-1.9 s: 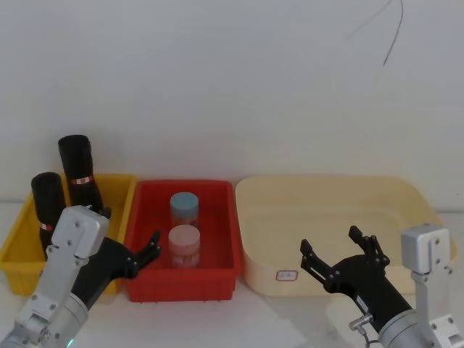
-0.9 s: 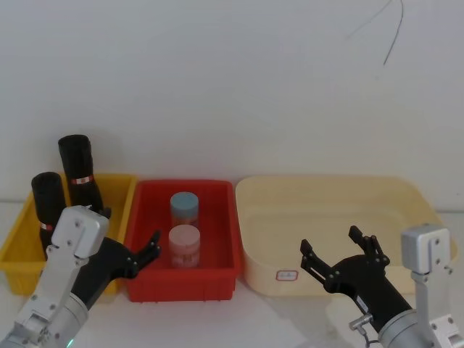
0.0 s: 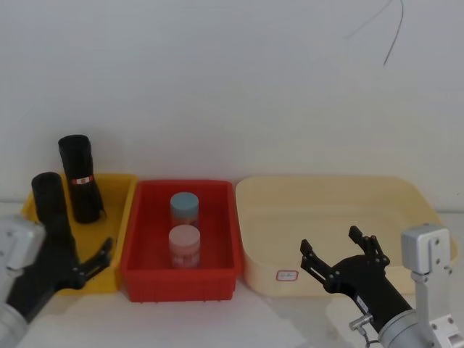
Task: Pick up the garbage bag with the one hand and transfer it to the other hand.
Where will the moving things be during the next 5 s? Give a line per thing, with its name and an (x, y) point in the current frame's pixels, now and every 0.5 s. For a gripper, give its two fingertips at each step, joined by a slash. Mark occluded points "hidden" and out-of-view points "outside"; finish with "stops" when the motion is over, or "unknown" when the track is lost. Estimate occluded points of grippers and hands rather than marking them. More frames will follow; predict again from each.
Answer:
black garbage bag roll: (54, 220) (54, 220) (54, 220) (54, 220) (54, 220) (54, 219) (54, 217) (74, 183) (100, 141) (131, 109) (189, 121)
robot's left gripper: (61, 217)/(110, 241) (17, 206)/(67, 226) (5, 192)/(55, 209) (14, 184)/(63, 200) (28, 176)/(75, 191) (40, 174)/(76, 185) (49, 176)/(70, 182) (51, 145)/(69, 151) (74, 76)/(92, 83) (128, 63)/(145, 71) (191, 74)/(207, 82)
robot's right gripper: (305, 244)/(351, 230) (305, 244)/(351, 230) (305, 244)/(351, 230) (305, 244)/(351, 230) (305, 244)/(351, 230) (305, 244)/(351, 230) (305, 244)/(351, 230) (314, 223)/(359, 207) (335, 185)/(376, 163) (323, 192)/(358, 165) (301, 196)/(332, 167)

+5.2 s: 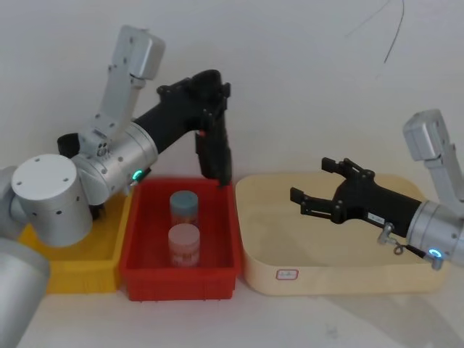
black garbage bag roll: (212, 126) (247, 137) (264, 139) (277, 140) (283, 138) (287, 138) (299, 158) (330, 235) (343, 240) stops
robot's left gripper: (211, 78)/(227, 87) (248, 87)/(263, 96) (265, 88)/(281, 96) (277, 91)/(293, 100) (281, 94)/(296, 102) (282, 95)/(297, 103) (278, 92)/(304, 106) (270, 89)/(311, 111) (270, 89)/(310, 111) (227, 106)/(268, 125) (147, 142)/(189, 156)
robot's right gripper: (293, 193)/(323, 163) (270, 188)/(298, 160) (256, 185)/(283, 159) (263, 174)/(291, 150) (269, 164)/(293, 146) (272, 161)/(293, 145) (274, 159)/(295, 143) (281, 161)/(303, 147) (287, 164)/(309, 151) (285, 165)/(308, 150) (275, 168)/(298, 152)

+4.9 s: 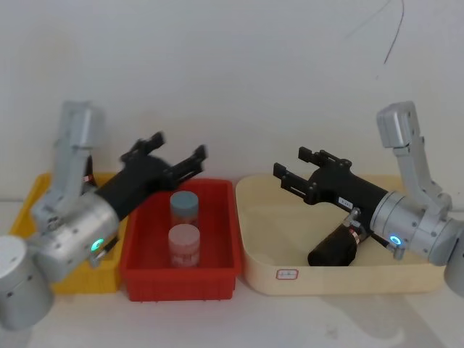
robot's left gripper: (164, 134)/(206, 149) (106, 164)/(149, 174) (90, 172)/(133, 182) (85, 174)/(129, 184) stops
robot's right gripper: (277, 167)/(300, 152) (273, 169)/(296, 154) (250, 182)/(270, 162) (214, 198)/(231, 171) (202, 206)/(223, 170) (193, 213)/(214, 178) (180, 224)/(200, 189) (175, 240)/(195, 206) (174, 245)/(193, 213) (175, 249)/(193, 218) (178, 245)/(190, 224)

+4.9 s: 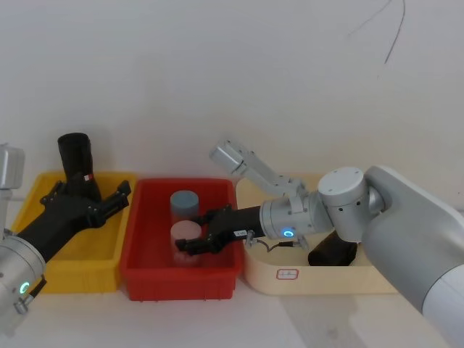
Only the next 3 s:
pink-lidded jar: (186, 244) (190, 227) (208, 187) (257, 143) (293, 208) (295, 232) (297, 234)
robot's right gripper: (177, 246)/(191, 223) (178, 240)/(190, 220) (196, 181)/(212, 163) (258, 122)/(278, 108) (301, 148)/(326, 132) (303, 147)/(335, 129) (284, 146)/(320, 131)

